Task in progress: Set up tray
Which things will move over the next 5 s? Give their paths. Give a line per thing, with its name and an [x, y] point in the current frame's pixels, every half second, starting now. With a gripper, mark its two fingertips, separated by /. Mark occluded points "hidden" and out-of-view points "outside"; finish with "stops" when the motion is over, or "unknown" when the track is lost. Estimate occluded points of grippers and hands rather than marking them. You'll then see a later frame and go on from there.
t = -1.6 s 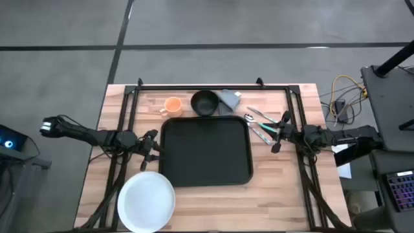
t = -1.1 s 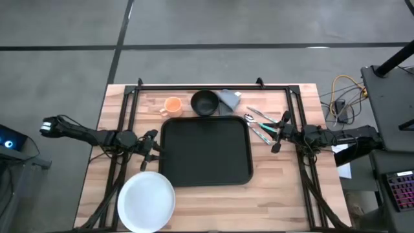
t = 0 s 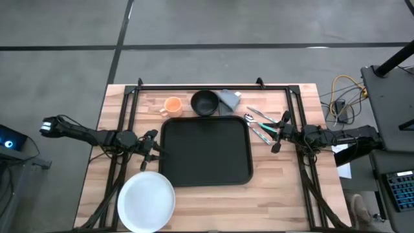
robot's left gripper: [167, 154]/[166, 158] [167, 154]/[166, 158] [167, 154]/[166, 158] [167, 154]/[166, 158] [167, 154]/[166, 158] [167, 154]/[166, 158] [167, 154]/[166, 158] [167, 154]/[166, 158] [167, 154]/[166, 158] [168, 145]/[167, 149] [155, 128]/[154, 134]

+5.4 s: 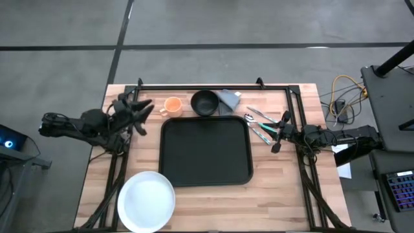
robot's left gripper: [153, 101]/[156, 105] [153, 100]/[156, 102] [163, 102]/[167, 104] [172, 107]/[175, 109] [175, 108]/[178, 110] [177, 107]/[179, 109] [177, 107]/[179, 109] [176, 108]/[178, 111] [175, 109]/[178, 111] [177, 110]/[177, 110] [176, 108]/[176, 108]

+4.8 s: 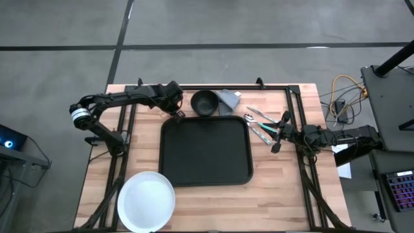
orange mug: [172, 106] [173, 106] [173, 112] [172, 118] [172, 124] stops
robot's left gripper: [177, 109]/[177, 109] [178, 111]/[178, 111] [182, 126]/[182, 126] [178, 131]/[178, 131] [176, 131]/[176, 131] [176, 131]/[176, 131] [176, 129]/[176, 129] [177, 129]/[177, 129] [175, 129]/[175, 131] stops

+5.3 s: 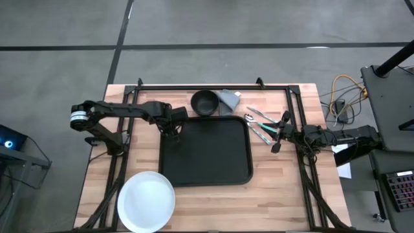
white plate: [146, 202] [146, 202] [146, 202] [146, 202] [146, 202] [146, 202] [146, 202] [148, 202] [156, 204] [164, 205] [169, 200]
robot's left gripper: [173, 126]/[175, 131] [171, 124]/[173, 130] [176, 142]/[176, 147] [173, 161]/[171, 167] [168, 168]/[166, 174] [168, 172]/[166, 177] [171, 173]/[169, 179] [167, 173]/[165, 179] [167, 176]/[167, 177] [172, 177]/[172, 177] [177, 173]/[177, 173]

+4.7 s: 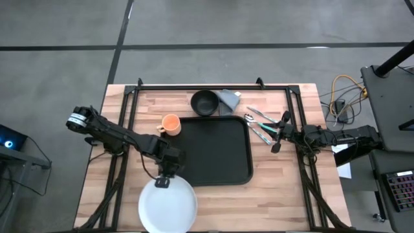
white plate: [168, 206] [169, 196] [174, 186] [179, 175] [183, 167] [186, 160] [186, 155] [184, 158] [183, 158] [186, 159] [189, 159]
robot's left gripper: [175, 177]/[175, 177] [174, 171]/[174, 171] [180, 157]/[180, 157] [186, 147]/[186, 147] [192, 139]/[192, 139] [193, 133]/[193, 133] [192, 128]/[192, 128] [191, 131]/[191, 131] stops

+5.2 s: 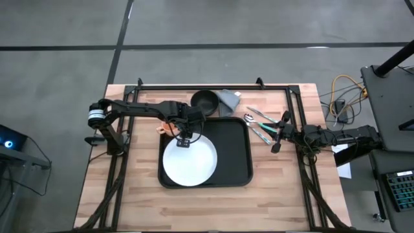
robot's left gripper: [193, 129]/[192, 133] [186, 141]/[185, 144] [179, 151]/[178, 155] [172, 156]/[171, 160] [166, 157]/[165, 161] [165, 157]/[164, 161] [177, 157]/[177, 161] [189, 157]/[188, 161] [190, 153]/[189, 157] [177, 150]/[176, 155] [173, 148]/[172, 152]

